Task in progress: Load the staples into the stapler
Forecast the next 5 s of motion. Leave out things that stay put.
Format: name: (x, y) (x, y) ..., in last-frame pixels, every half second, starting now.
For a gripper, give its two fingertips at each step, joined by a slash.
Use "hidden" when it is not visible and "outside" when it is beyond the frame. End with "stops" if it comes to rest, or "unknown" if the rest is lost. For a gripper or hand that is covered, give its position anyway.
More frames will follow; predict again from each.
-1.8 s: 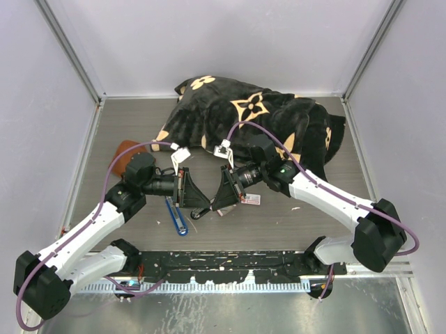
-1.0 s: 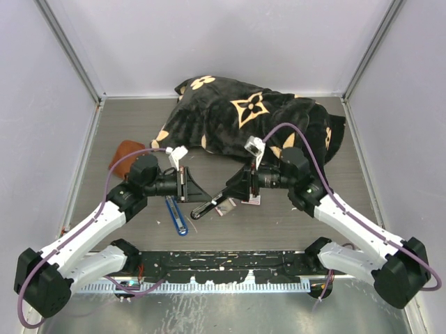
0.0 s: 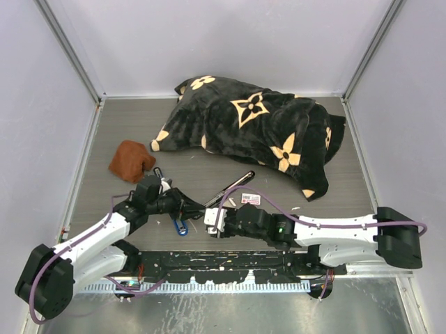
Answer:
robot's left gripper: (203, 211)/(204, 208) (204, 210)/(204, 207) (204, 209)/(204, 206) (204, 209)/(204, 207) (204, 210)/(204, 207) (203, 210)/(205, 205) (192, 213)/(199, 196) (192, 218)/(203, 204) (196, 218)/(209, 206) (196, 209)/(210, 200) (194, 194)/(208, 185)
robot's right gripper: (209, 224)/(211, 212) (208, 215)/(211, 204) (209, 215)/(211, 203) (207, 212)/(208, 203) (205, 211)/(207, 203) (206, 208)/(207, 204) (210, 207)/(212, 202) (226, 196)/(228, 193) (227, 197)/(229, 194) stops

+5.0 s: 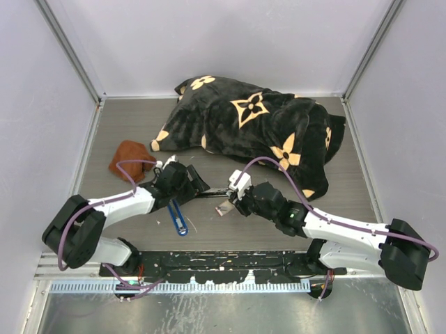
robot's left gripper: (194, 195)/(208, 186) (197, 179)/(209, 171) (192, 167)/(203, 164) (186, 164)/(197, 161) (185, 165)/(196, 161) (185, 165)/(196, 161) (185, 165)/(195, 161) (185, 165)/(195, 161) (185, 165)/(195, 162) (185, 165)/(195, 161) (178, 158)/(193, 152)
robot's right gripper: (230, 199)/(232, 196) (225, 187)/(227, 184) (214, 177)/(216, 174) (210, 172)/(212, 169) (212, 178)/(214, 176) (210, 179)/(213, 176) (213, 179)/(216, 176) (213, 180)/(215, 177) (213, 182)/(216, 178) (211, 181)/(216, 175) (220, 168)/(230, 163)

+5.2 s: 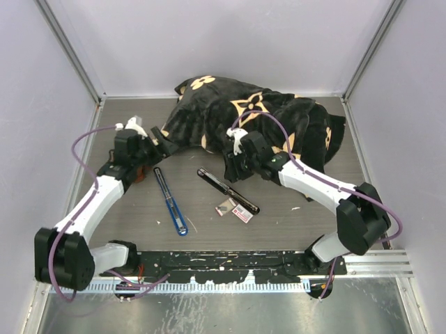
blue stapler: (171, 202) (171, 202) (171, 202) (170, 201) (173, 198) (185, 200) (187, 204) (185, 204) (186, 204) (188, 202) (197, 198)
robot's left gripper: (163, 155)/(178, 146) (145, 178)/(159, 166) (124, 174)/(143, 163) (123, 176)/(142, 165) (135, 188)/(150, 175) (145, 190)/(156, 176) (151, 188)/(161, 175) (148, 188)/(159, 175) (145, 189)/(157, 177) (145, 189)/(158, 176) (151, 181)/(163, 168)
robot's right gripper: (225, 177)/(235, 172) (215, 203)/(225, 194) (176, 221)/(189, 210) (175, 221)/(185, 213) (186, 214)/(190, 211) (204, 214)/(207, 211) (202, 216)/(205, 213) (191, 218)/(204, 203) (174, 206)/(186, 193) (176, 196)/(180, 192) (185, 193)/(189, 189)

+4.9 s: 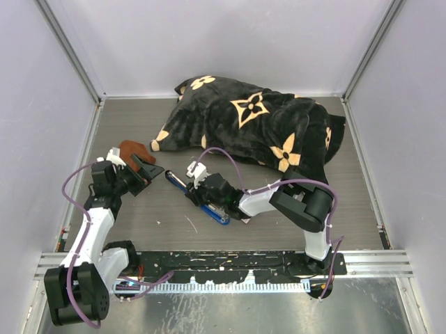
blue stapler: (198, 198) (192, 198) (192, 198) (193, 200) (194, 201) (196, 203) (202, 207) (205, 209) stops
robot's left gripper: (150, 181)/(162, 169) (157, 181)/(167, 170) (164, 176)/(168, 173) (162, 180)/(167, 178) (164, 180)/(171, 179) (178, 180)/(185, 182) (188, 181)/(196, 185) (197, 188)/(203, 192) (203, 193)/(209, 198) (210, 200)/(220, 207) (210, 204)/(228, 219)
robot's right gripper: (186, 194)/(190, 189) (180, 193)/(184, 188) (179, 194)/(183, 189) (173, 195)/(184, 180) (205, 198)/(219, 192) (217, 211)/(230, 211) (216, 212)/(226, 213) (215, 213)/(225, 213) (215, 213)/(225, 213) (222, 210)/(233, 211) (233, 206)/(247, 206)

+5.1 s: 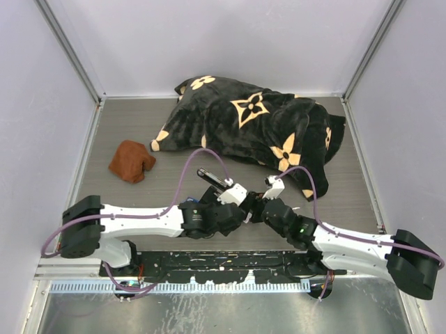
blue stapler: (205, 211) (205, 211) (205, 211) (204, 211) (208, 214) (198, 211) (196, 211) (194, 210) (194, 206) (198, 205) (200, 202)
robot's left gripper: (209, 204)/(228, 219) (176, 189)/(200, 193) (161, 198)/(178, 189) (162, 197)/(178, 187) (165, 196)/(180, 186) (176, 204)/(188, 193) (184, 202)/(191, 195) (185, 201)/(189, 196) (187, 200)/(190, 195) (189, 195)/(191, 193) (191, 191)/(192, 190)
robot's right gripper: (234, 206)/(248, 205) (218, 206)/(233, 192) (204, 215)/(214, 199) (205, 214)/(209, 207) (207, 216)/(211, 210) (199, 215)/(203, 208) (195, 214)/(198, 208) (194, 213)/(198, 207) (192, 209)/(205, 189) (208, 206)/(215, 191) (212, 210)/(216, 199)

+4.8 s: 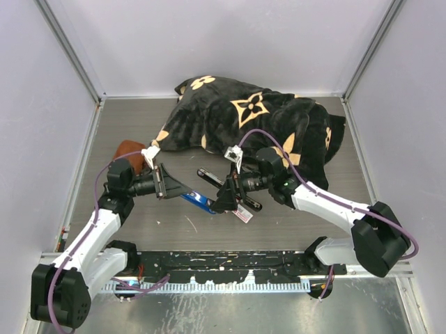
blue stapler: (199, 201) (203, 204) (204, 204) (198, 195) (167, 197) (157, 191) stops
robot's left gripper: (190, 191)/(191, 190) (195, 193)/(196, 193) (197, 192)/(197, 192) (173, 171)/(187, 167) (111, 167)/(137, 159) (103, 169)/(130, 160) (103, 169)/(130, 160) (112, 168)/(139, 161) (139, 163)/(161, 159) (140, 161)/(162, 158) (145, 162)/(167, 159)
robot's right gripper: (212, 208)/(217, 195) (212, 218)/(212, 209) (212, 220)/(211, 216) (198, 209)/(203, 205) (169, 211)/(179, 205) (158, 203)/(168, 196) (160, 207)/(176, 191) (200, 181)/(220, 168) (239, 199)/(254, 191) (235, 196)/(245, 190) (230, 193)/(237, 188)

